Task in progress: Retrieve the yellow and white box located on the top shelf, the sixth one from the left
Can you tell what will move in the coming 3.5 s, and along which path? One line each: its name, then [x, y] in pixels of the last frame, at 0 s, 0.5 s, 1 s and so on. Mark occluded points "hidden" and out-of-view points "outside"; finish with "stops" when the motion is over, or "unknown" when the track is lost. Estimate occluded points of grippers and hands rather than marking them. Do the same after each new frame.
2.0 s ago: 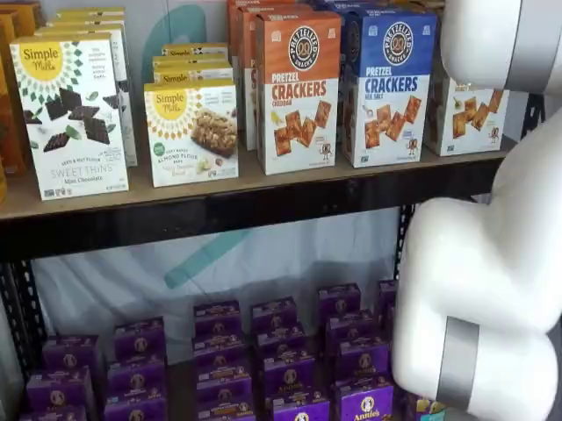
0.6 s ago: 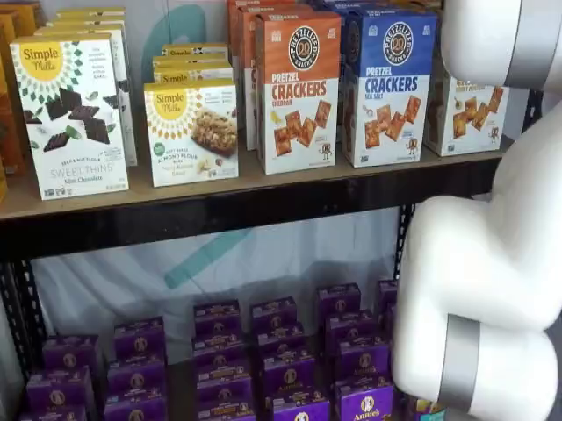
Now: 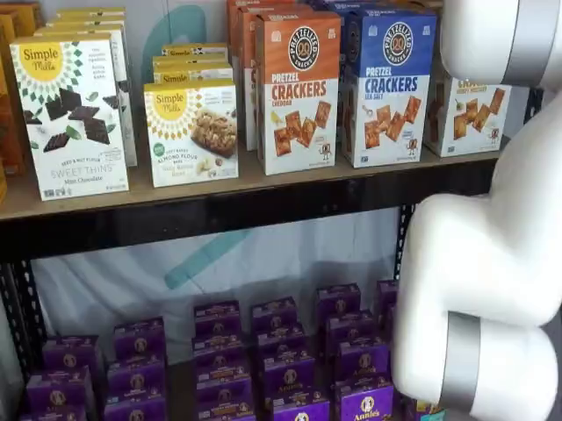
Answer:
yellow and white pretzel crackers box: [472, 83] [473, 84] [474, 85] [475, 85] [476, 86] [477, 87] [477, 85] [487, 88]

